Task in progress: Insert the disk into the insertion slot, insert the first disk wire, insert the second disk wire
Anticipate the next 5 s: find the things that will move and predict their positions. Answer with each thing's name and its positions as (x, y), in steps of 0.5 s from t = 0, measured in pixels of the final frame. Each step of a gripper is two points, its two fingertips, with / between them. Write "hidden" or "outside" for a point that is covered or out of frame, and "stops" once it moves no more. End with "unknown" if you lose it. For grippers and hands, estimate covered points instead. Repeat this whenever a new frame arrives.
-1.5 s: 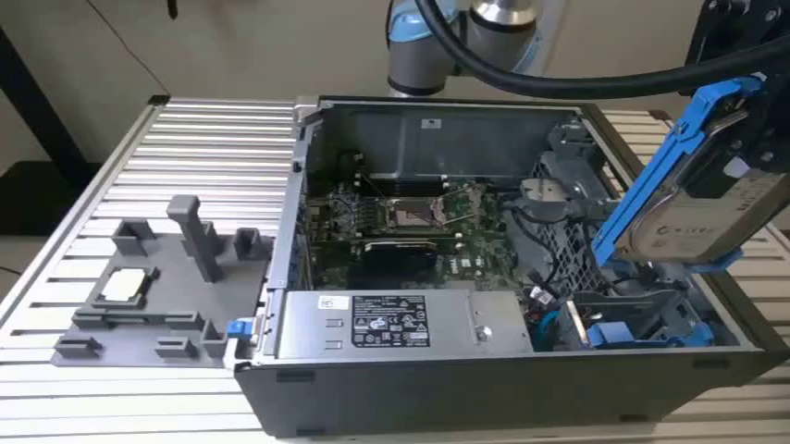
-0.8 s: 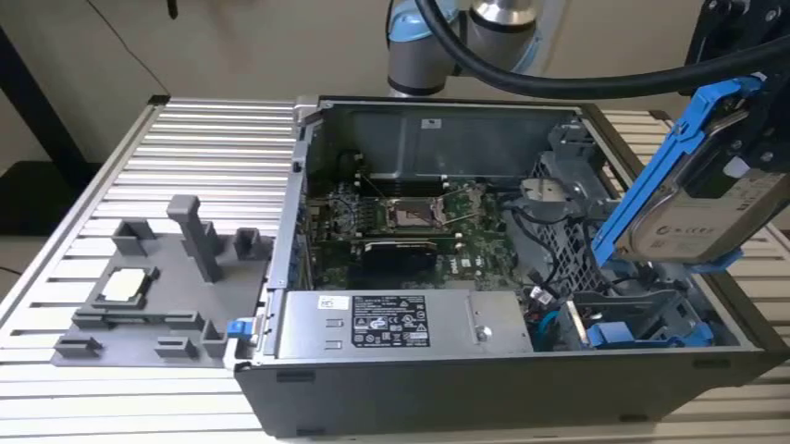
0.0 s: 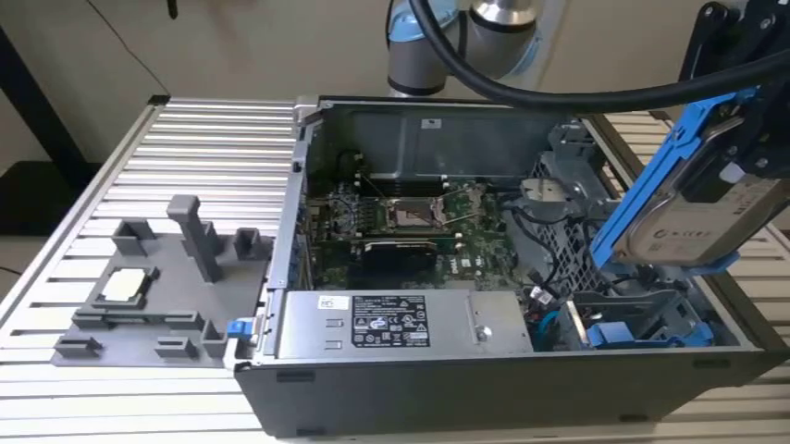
hard disk in blue caddy: (707, 191) (704, 198) (700, 205) (696, 212) (693, 219) (689, 226) (686, 233) (683, 239) (680, 244) (678, 247) (676, 250)
gripper: (680, 174)/(698, 195) (675, 181)/(694, 203) (672, 190)/(690, 212) (670, 199)/(688, 221) (665, 208)/(683, 229) (662, 214)/(679, 235) (659, 220)/(676, 242) (657, 225)/(674, 246) (655, 229)/(671, 250) (654, 232)/(670, 254) (652, 235)/(668, 257)

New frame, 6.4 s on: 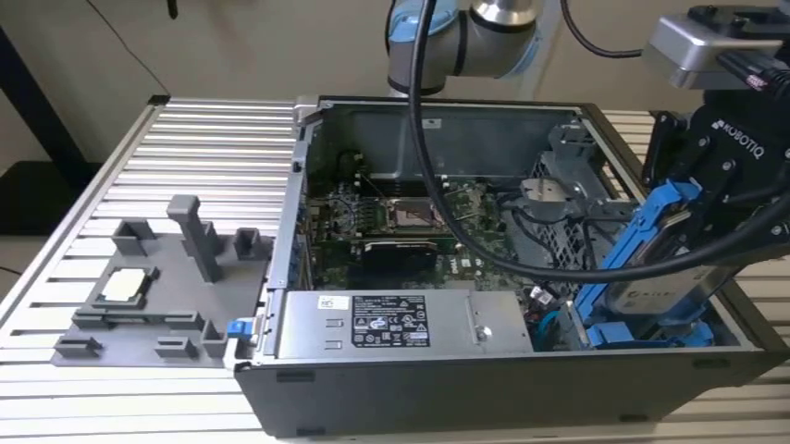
hard disk in blue caddy: (671, 259) (667, 266) (663, 273) (659, 279) (654, 286) (650, 292) (648, 296) (644, 302) (637, 311) (631, 320) (624, 330)
gripper: (649, 244)/(664, 266) (644, 251)/(658, 272) (638, 257)/(652, 278) (632, 261)/(646, 282) (626, 265)/(640, 286) (622, 271)/(635, 292) (618, 277)/(631, 297) (618, 277)/(630, 297) (615, 272)/(634, 302) (619, 263)/(641, 297) (631, 248)/(654, 281)

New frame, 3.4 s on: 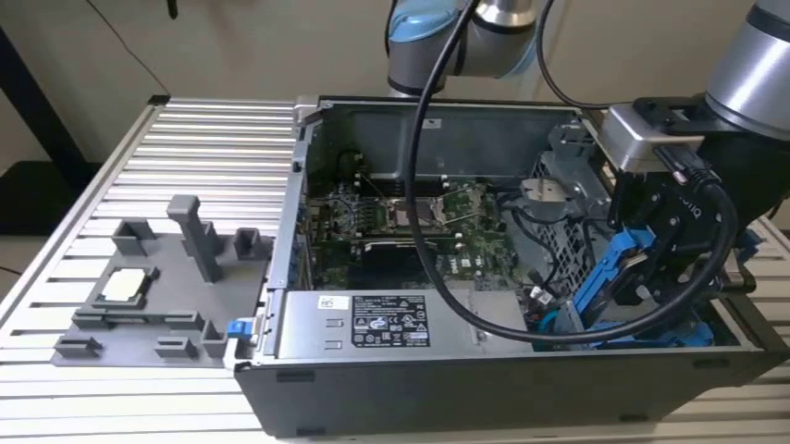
hard disk in blue caddy: (646, 300) (639, 309) (632, 319) (625, 328) (620, 335) stops
gripper: (618, 277)/(630, 297) (616, 273)/(633, 300) (617, 266)/(638, 299) (628, 251)/(651, 285) (638, 237)/(663, 271) (641, 233)/(665, 266) (641, 219)/(663, 253) (643, 213)/(663, 247) (646, 213)/(666, 246) stops

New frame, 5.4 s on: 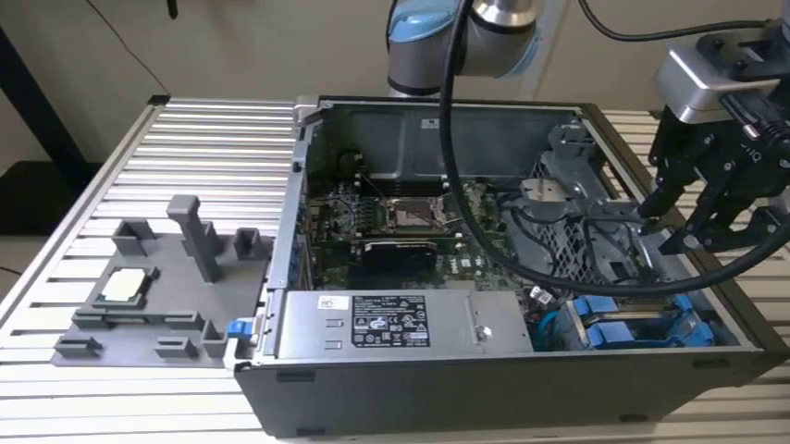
gripper: (652, 212)/(673, 245) (651, 213)/(672, 246) (651, 213)/(672, 246) (654, 218)/(668, 241) (658, 225)/(663, 234) (658, 225)/(663, 234) (658, 226)/(663, 234) (657, 228)/(663, 236) (659, 232)/(664, 241) (662, 242)/(668, 250) (659, 249)/(665, 258)

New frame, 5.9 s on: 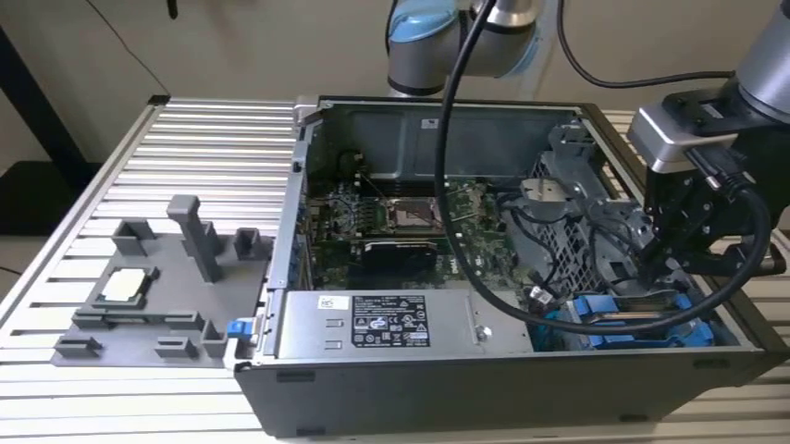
gripper: (654, 258)/(659, 267) (655, 265)/(661, 273) (657, 271)/(662, 279) (656, 275)/(661, 283) (656, 276)/(661, 284) (657, 280)/(662, 288) stops

